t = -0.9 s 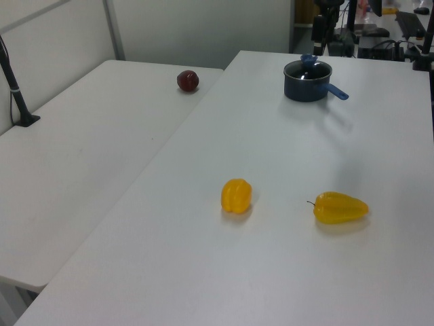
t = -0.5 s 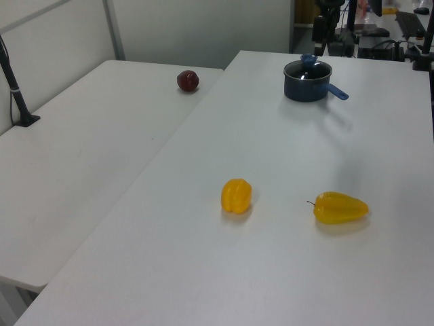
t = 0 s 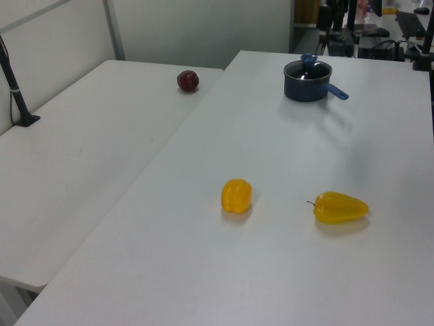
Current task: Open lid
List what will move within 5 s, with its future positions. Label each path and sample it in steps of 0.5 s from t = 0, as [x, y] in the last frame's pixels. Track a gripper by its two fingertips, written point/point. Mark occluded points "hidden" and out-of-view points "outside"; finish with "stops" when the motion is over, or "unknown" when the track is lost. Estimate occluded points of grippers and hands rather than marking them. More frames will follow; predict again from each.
glass lid with blue knob: [308, 68] [308, 68] [308, 68] [308, 68] [308, 68] [308, 68] [307, 62] [295, 59] [271, 89] [259, 124] [257, 151]
gripper: [336, 31]/[323, 43] [338, 19]/[320, 27] [325, 36]/[308, 45] [322, 49]/[304, 57] [318, 54]/[302, 62] [314, 57]/[303, 62] [313, 50]/[302, 55] [302, 44]/[291, 50] [276, 75]/[263, 82] [265, 111]/[252, 118] [261, 136]/[250, 145]

